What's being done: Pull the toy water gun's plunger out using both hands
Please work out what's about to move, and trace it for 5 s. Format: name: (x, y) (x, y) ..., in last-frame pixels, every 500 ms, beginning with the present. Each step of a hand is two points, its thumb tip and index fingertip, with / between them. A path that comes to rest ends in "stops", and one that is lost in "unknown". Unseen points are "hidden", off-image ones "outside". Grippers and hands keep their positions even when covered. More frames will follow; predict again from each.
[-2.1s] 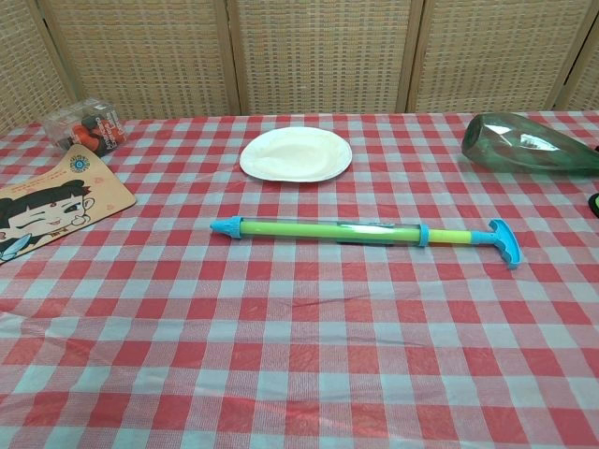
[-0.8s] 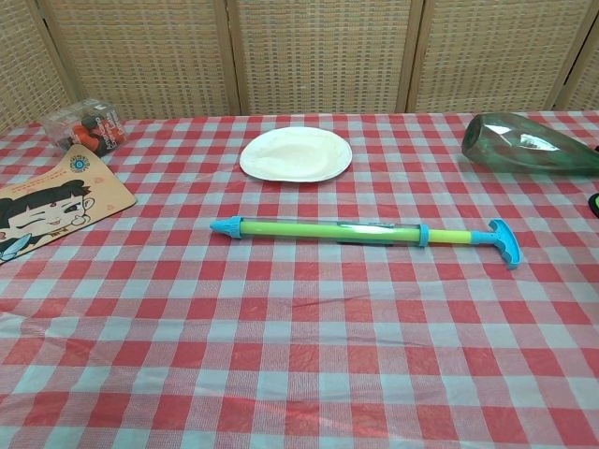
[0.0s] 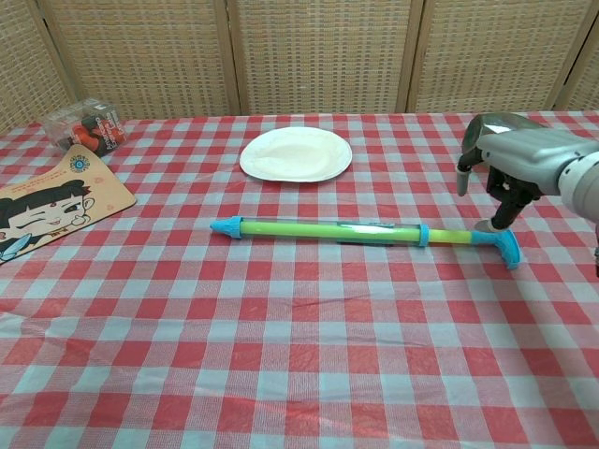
clear water gun barrel with blue nozzle: (320, 230) (320, 230) (321, 229) (317, 230) (313, 226) (311, 192) (306, 156) (297, 146) (282, 138) (268, 139) (253, 141)
green water gun plunger with blue handle: (379, 234) (379, 234) (380, 233) (377, 231) (374, 221) (375, 185) (370, 153) (361, 144) (347, 136) (335, 137) (323, 139)
left robot hand: outside outside outside outside outside outside outside (35, 49)/(47, 25) (78, 116)/(97, 77) (109, 123)/(125, 98) (136, 132)/(152, 111)
right robot hand: (476, 226)/(461, 194) (470, 240)/(461, 216) (473, 245)/(467, 227) (470, 244)/(464, 228) (468, 222)/(463, 206) (470, 183)/(466, 167) (465, 157)/(463, 142) (456, 148)/(455, 132) (446, 139)/(444, 124) (437, 141)/(435, 125) (427, 144)/(424, 127)

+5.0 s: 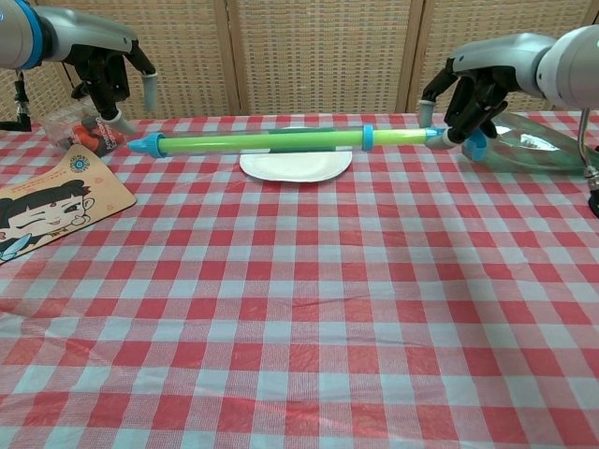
clear water gun barrel with blue nozzle: (254, 141) (248, 144) (251, 143) (253, 146) (240, 153) (203, 162) (175, 168) (164, 174) (162, 192) (161, 238) (160, 249)
green water gun plunger with blue handle: (323, 139) (318, 141) (321, 140) (325, 140) (332, 147) (356, 152) (383, 150) (405, 148) (416, 174) (418, 243) (418, 268)
left robot hand: (135, 132)/(151, 110) (156, 140)/(174, 116) (165, 155)/(183, 130) (171, 163)/(184, 142) (158, 171)/(168, 148) (122, 178)/(133, 156) (95, 188)/(105, 165) (84, 195)/(95, 173) (82, 200)/(103, 168) (78, 212)/(127, 154) (74, 210)/(129, 134)
right robot hand: (427, 144)/(424, 127) (426, 144)/(422, 127) (427, 145)/(424, 129) (431, 143)/(428, 126) (445, 147)/(442, 132) (468, 153)/(465, 138) (494, 147)/(490, 133) (514, 142)/(509, 128) (535, 156)/(522, 131) (564, 194)/(532, 146) (577, 196)/(538, 122)

